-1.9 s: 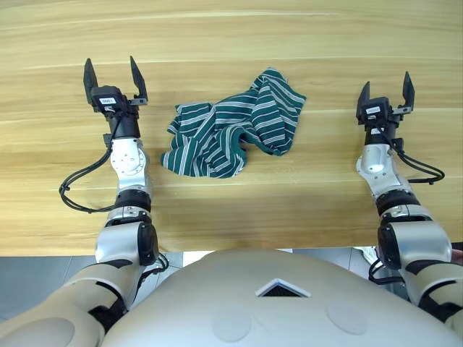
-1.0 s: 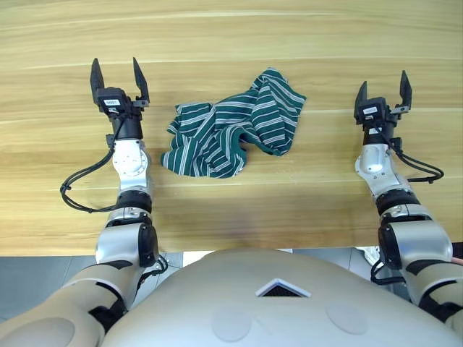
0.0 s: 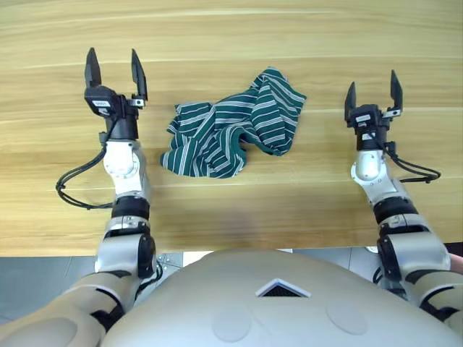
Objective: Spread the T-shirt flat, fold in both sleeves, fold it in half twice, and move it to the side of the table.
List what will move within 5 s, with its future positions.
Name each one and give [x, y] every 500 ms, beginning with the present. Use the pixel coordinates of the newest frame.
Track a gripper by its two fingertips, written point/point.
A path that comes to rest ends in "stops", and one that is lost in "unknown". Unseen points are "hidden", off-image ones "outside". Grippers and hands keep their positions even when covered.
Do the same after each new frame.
green striped T-shirt: [235, 127] [235, 127] [235, 127] [236, 126] [236, 125] [238, 124] [238, 123] [239, 123] [246, 127] [271, 137] [262, 102]
left gripper: [92, 47]/[133, 48] [212, 179]/[220, 209] [198, 147]/[206, 171] [202, 150]/[208, 164] [207, 152]/[211, 157] [207, 149]/[210, 152] [210, 145]/[213, 148] [214, 145]/[217, 148] [206, 143]/[209, 146] [165, 126]/[169, 130] [172, 116]/[175, 120]
right gripper: [354, 81]/[393, 69] [307, 115]/[339, 90] [297, 116]/[327, 91] [299, 120]/[328, 96] [301, 124]/[330, 100] [282, 161]/[301, 135] [273, 165]/[287, 143] [279, 153]/[285, 143] [306, 140]/[309, 135] [385, 105]/[391, 101] [357, 102]/[361, 97]

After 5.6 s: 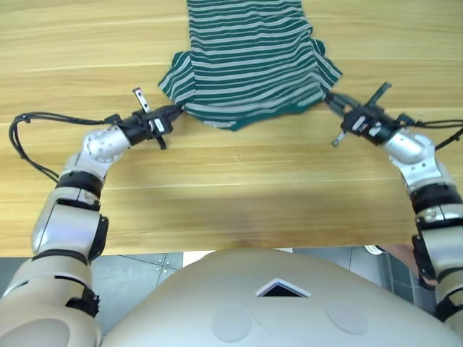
green striped T-shirt: [250, 59] [248, 72] [247, 85] [244, 94] [241, 100] [239, 106] [240, 109] stops
left gripper: [181, 105]/[183, 108] [181, 102]/[189, 112] [181, 99]/[195, 116] [201, 114]/[213, 133] [218, 134]/[225, 150] [212, 139]/[220, 155] [200, 121]/[214, 139] [174, 103]/[192, 124] [145, 127]/[153, 142] [146, 120]/[152, 134] [131, 113]/[137, 128]
right gripper: [323, 98]/[326, 93] [326, 111]/[332, 101] [328, 124]/[338, 108] [327, 113]/[337, 98] [322, 105]/[331, 94] [317, 124]/[325, 114] [333, 96]/[348, 84] [353, 52]/[376, 39] [343, 73]/[362, 61] [343, 80]/[360, 69] [342, 84]/[359, 73]

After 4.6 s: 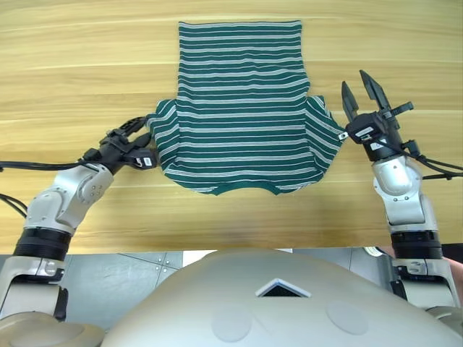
left gripper: [148, 117]/[154, 132] [127, 112]/[132, 127] [137, 120]/[143, 134] [148, 127]/[153, 142] [147, 121]/[153, 136] [143, 113]/[148, 125] [151, 118]/[153, 123] [162, 118]/[164, 121] [172, 111]/[175, 114] [195, 108]/[197, 111] [207, 109]/[211, 116]
right gripper: [344, 80]/[360, 69] [341, 85]/[358, 74] [340, 88]/[356, 77] [339, 91]/[354, 81] [336, 95]/[350, 85] [334, 97]/[348, 87] [334, 97]/[349, 87] [334, 98]/[348, 88] [333, 99]/[347, 89] [329, 101]/[343, 91] [337, 101]/[351, 90]

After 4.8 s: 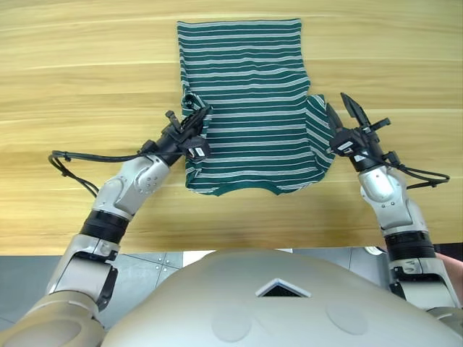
green striped T-shirt: [249, 110] [249, 110] [248, 110] [248, 110] [248, 110] [248, 110] [246, 109] [243, 108] [241, 112] [239, 115] [235, 119]
left gripper: [208, 107]/[211, 109] [205, 112]/[212, 125] [201, 88]/[215, 108] [193, 78]/[210, 97] [192, 80]/[209, 100] [194, 84]/[211, 102] [195, 87]/[211, 106] [197, 93]/[212, 112] [200, 126]/[210, 143] [203, 158]/[208, 173] [182, 165]/[188, 180]
right gripper: [327, 103]/[341, 93] [351, 98]/[366, 87] [352, 142]/[360, 132] [343, 135]/[347, 125] [343, 123]/[345, 117] [340, 120]/[342, 115] [320, 118]/[322, 113] [294, 124]/[295, 120] [303, 120]/[308, 113] [313, 116]/[320, 106] [308, 149]/[314, 135]

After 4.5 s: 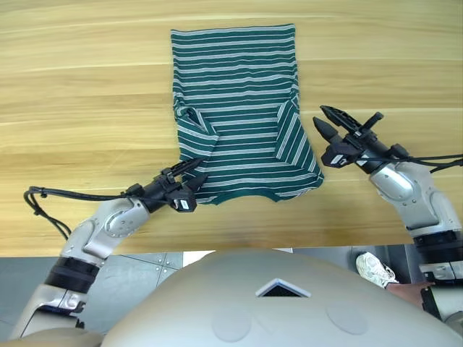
green striped T-shirt: [239, 115] [235, 119] [231, 124] [229, 127] [229, 127] [229, 127] [229, 131] [229, 136] [227, 113] [224, 94] [220, 88]
left gripper: [203, 158]/[208, 173] [182, 165]/[188, 180] [161, 171]/[167, 186] [153, 178]/[158, 192] [163, 186]/[166, 196] [173, 194]/[174, 200] [180, 191]/[181, 195] [186, 181]/[188, 185] [171, 119]/[175, 122] [153, 72]/[158, 74] [148, 63]/[153, 65]
right gripper: [313, 116]/[320, 106] [308, 149]/[314, 135] [303, 183]/[307, 164] [299, 201]/[303, 183] [299, 196]/[302, 184] [299, 192]/[300, 186] [304, 185]/[305, 181] [312, 177]/[313, 172] [310, 103]/[314, 97] [296, 48]/[301, 42] [285, 32]/[289, 27]

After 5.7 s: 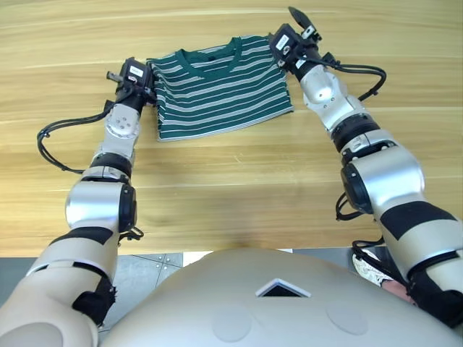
green striped T-shirt: [221, 87] [217, 95] [266, 124] [280, 142] [281, 145] [280, 140] [261, 149] [228, 164] [224, 158] stops
left gripper: [132, 58]/[151, 63] [75, 82]/[99, 86] [107, 31]/[133, 44] [122, 41]/[147, 54] [150, 50]/[172, 65] [231, 78]/[240, 97] [277, 124]/[276, 142] [217, 140]/[225, 157] [151, 158]/[163, 175] [175, 208]/[176, 226] [195, 204]/[194, 222]
right gripper: [268, 33]/[289, 7] [193, 121]/[191, 97] [276, 113]/[295, 79] [254, 171]/[268, 144] [257, 162]/[277, 132] [293, 110]/[323, 76] [312, 95]/[343, 68] [306, 124]/[331, 99] [310, 186]/[313, 166] [295, 215]/[292, 194] [283, 223]/[280, 203]

